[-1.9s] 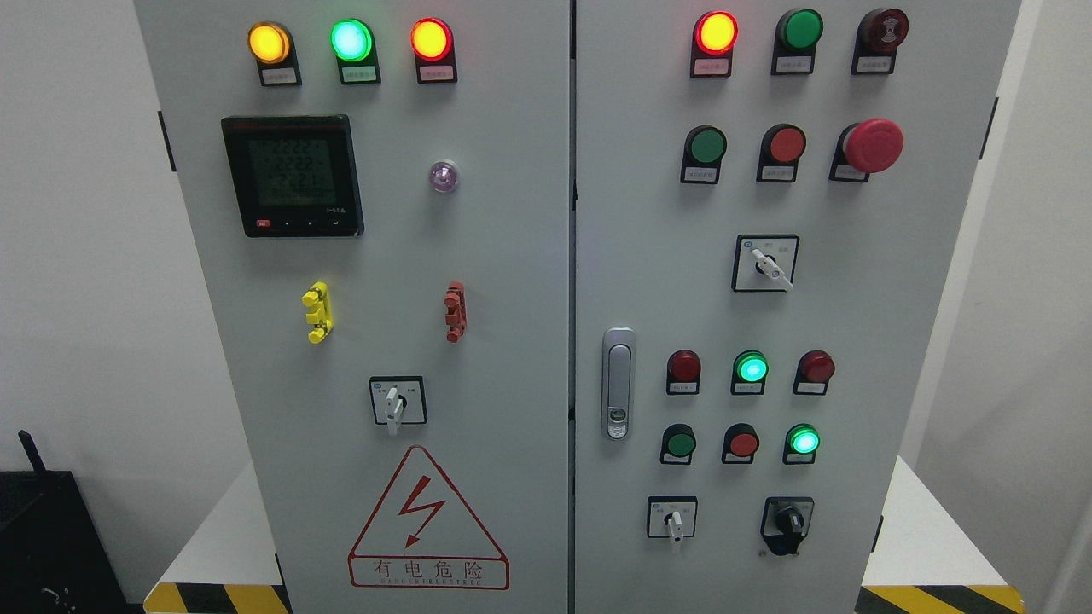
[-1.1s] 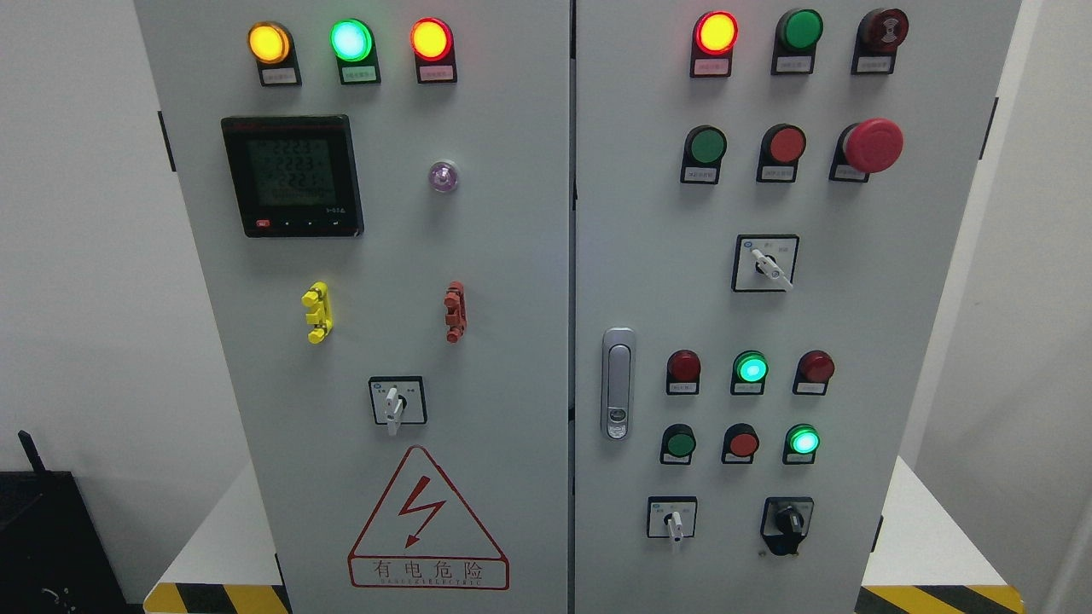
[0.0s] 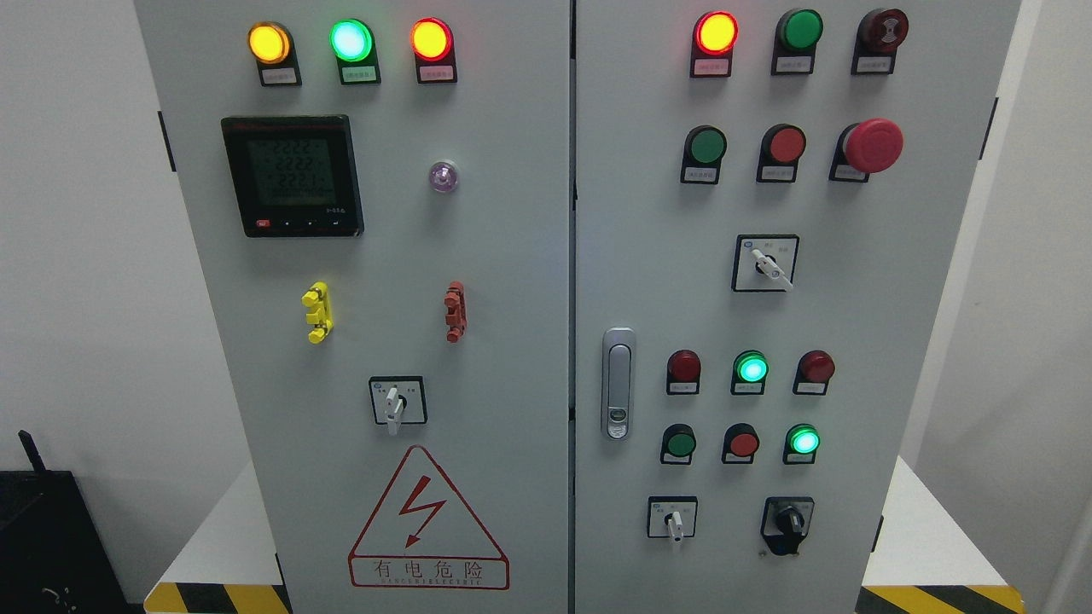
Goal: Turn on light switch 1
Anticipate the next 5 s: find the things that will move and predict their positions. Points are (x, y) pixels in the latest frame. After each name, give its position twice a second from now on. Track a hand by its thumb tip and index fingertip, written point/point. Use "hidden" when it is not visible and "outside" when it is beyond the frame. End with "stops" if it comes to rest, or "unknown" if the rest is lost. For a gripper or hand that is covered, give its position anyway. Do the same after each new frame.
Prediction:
gray robot hand: outside outside outside (341, 612)/(348, 597) (366, 560)/(358, 547) (395, 508)/(376, 497) (417, 481)/(393, 469) (415, 463)/(390, 456) (409, 449)/(386, 446) (402, 438)/(380, 436) (393, 430)/(371, 432)

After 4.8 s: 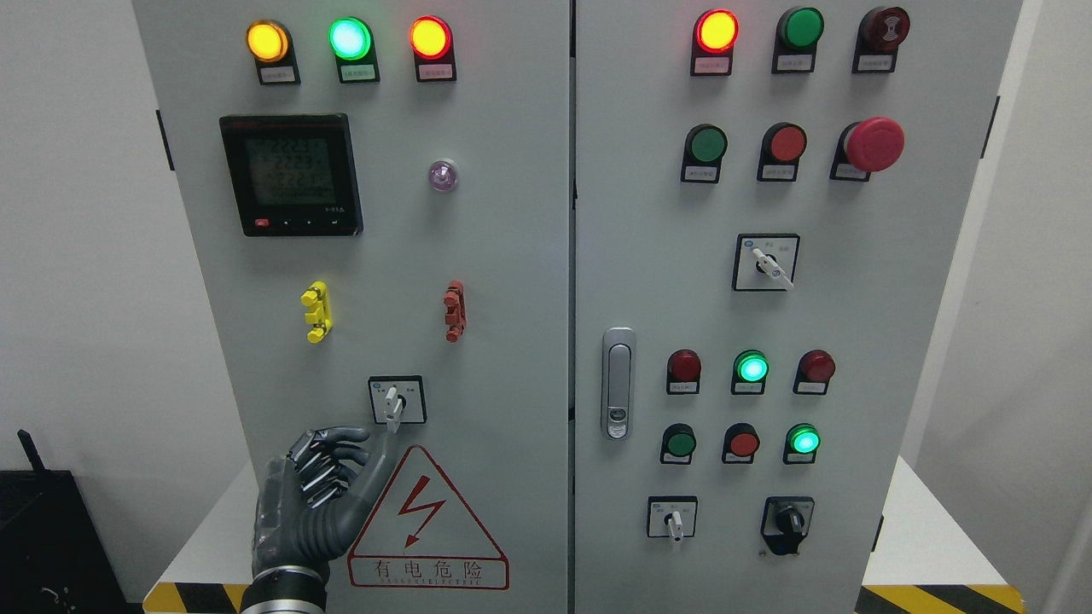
gray robot hand: (392, 432)/(370, 433) (394, 427)/(373, 431) (395, 422)/(375, 428) (398, 416)/(380, 424) (403, 413)/(385, 422) (401, 413)/(383, 422) (401, 412)/(384, 422) (402, 409)/(385, 419) (401, 406)/(384, 417) stops

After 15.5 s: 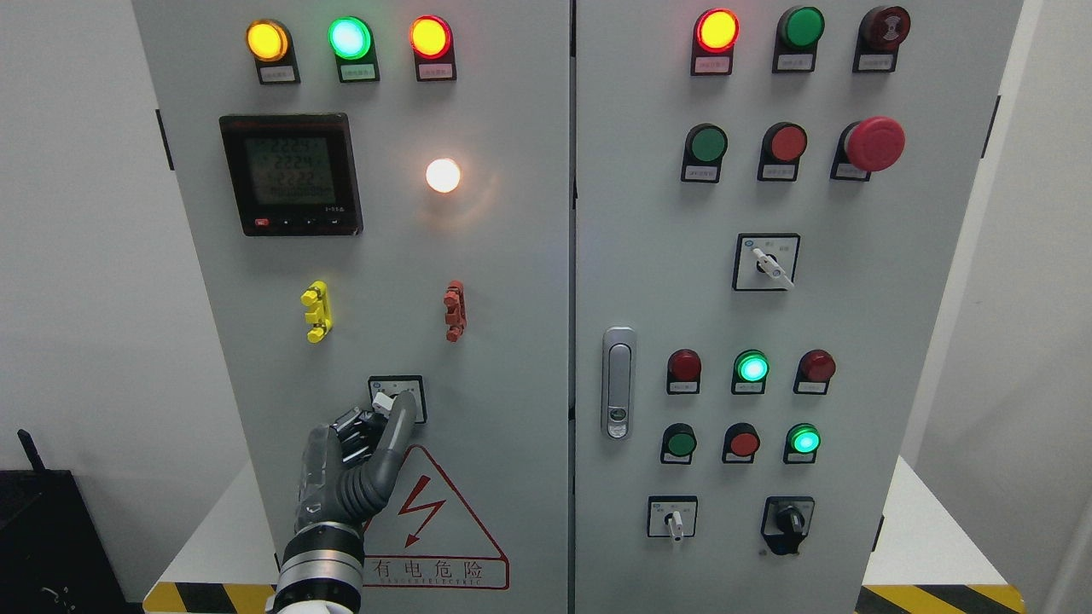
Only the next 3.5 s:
gray robot hand: (408, 391)/(384, 414) (409, 404)/(389, 425) (391, 436)/(375, 455) (343, 608)/(325, 610) outside outside outside outside

